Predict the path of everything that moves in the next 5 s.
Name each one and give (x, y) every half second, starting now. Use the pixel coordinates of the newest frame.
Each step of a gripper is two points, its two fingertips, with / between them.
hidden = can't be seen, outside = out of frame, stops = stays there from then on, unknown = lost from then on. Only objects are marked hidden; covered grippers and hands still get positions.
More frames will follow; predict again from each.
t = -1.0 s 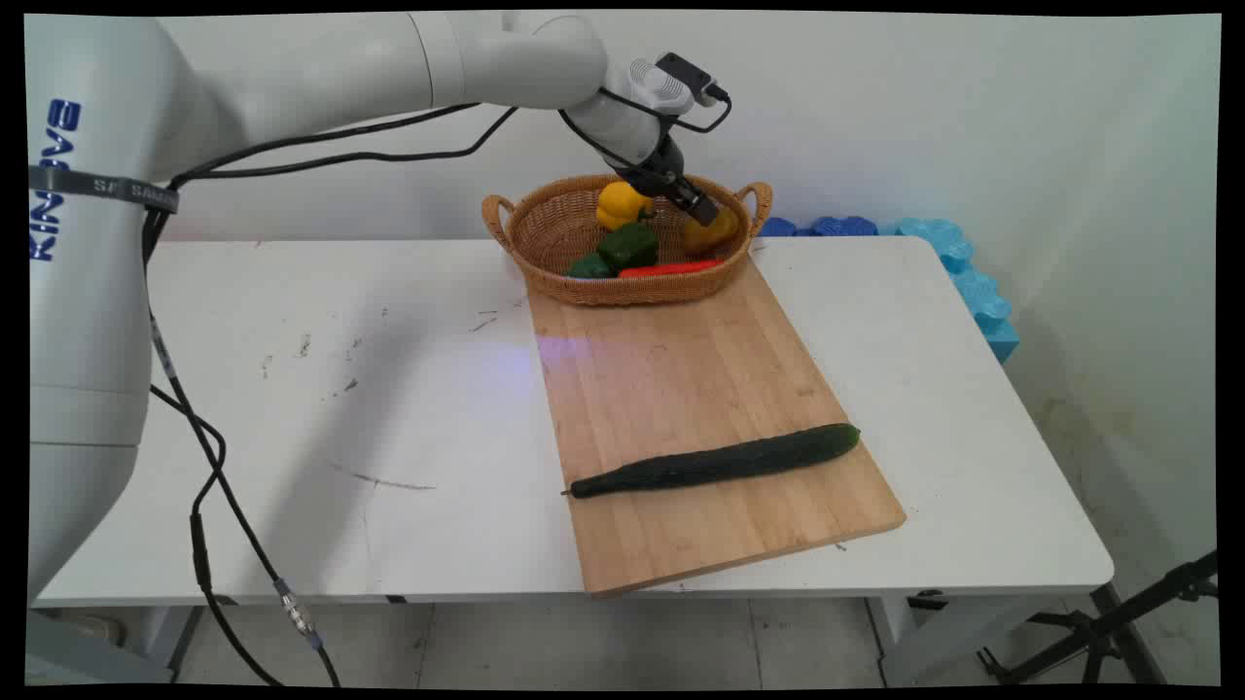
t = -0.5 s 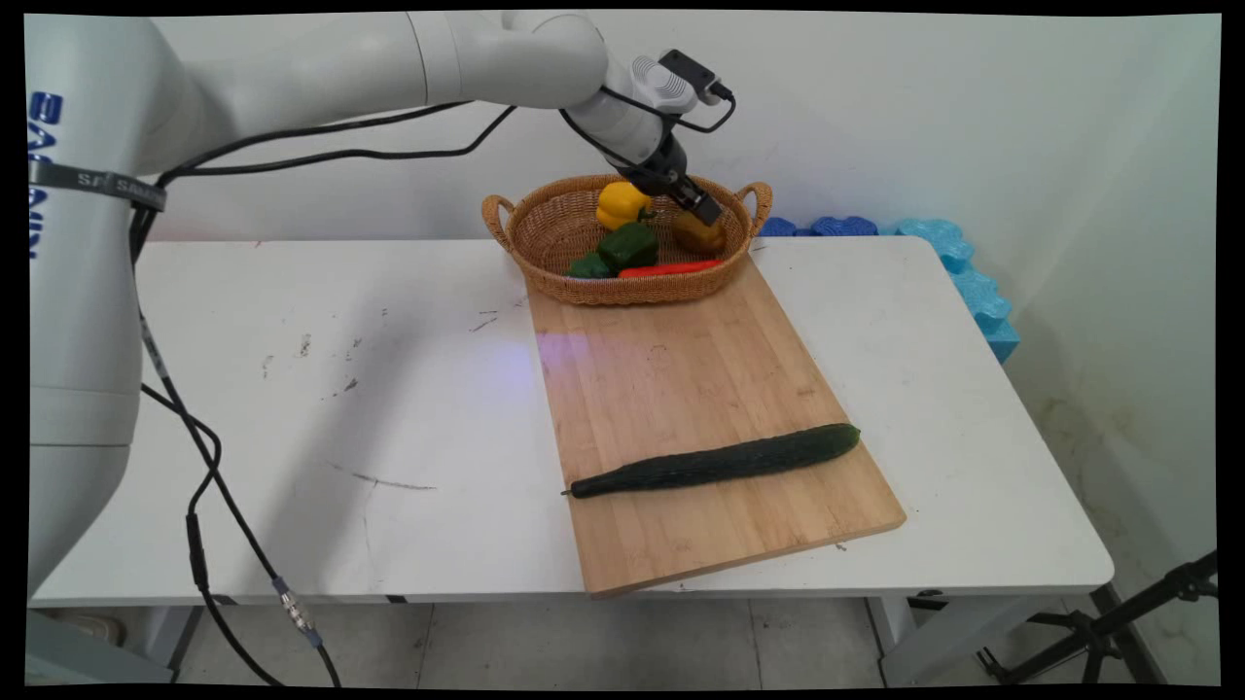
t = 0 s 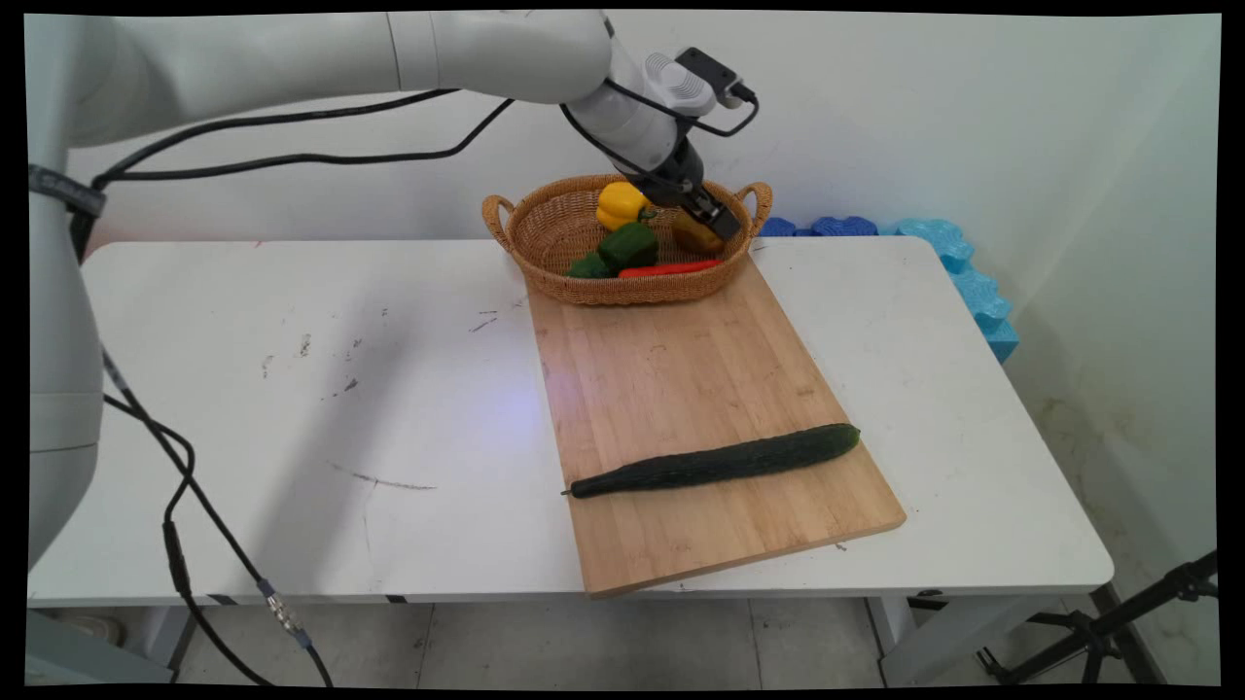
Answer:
long green cucumber: (718, 463) (718, 463) (718, 463) (718, 463) (718, 463) (721, 459) (727, 450) (713, 390) (696, 321) (676, 260) (641, 228)
black robot gripper: (733, 233)/(718, 214) (768, 281)/(751, 256) (794, 371)/(777, 340) (790, 430)/(775, 396) (772, 466)/(761, 430) (757, 476)/(749, 443) (750, 468)/(745, 443) (729, 407)/(725, 385) (707, 339)/(703, 317) (681, 278)/(678, 257) (644, 247)/(644, 227)

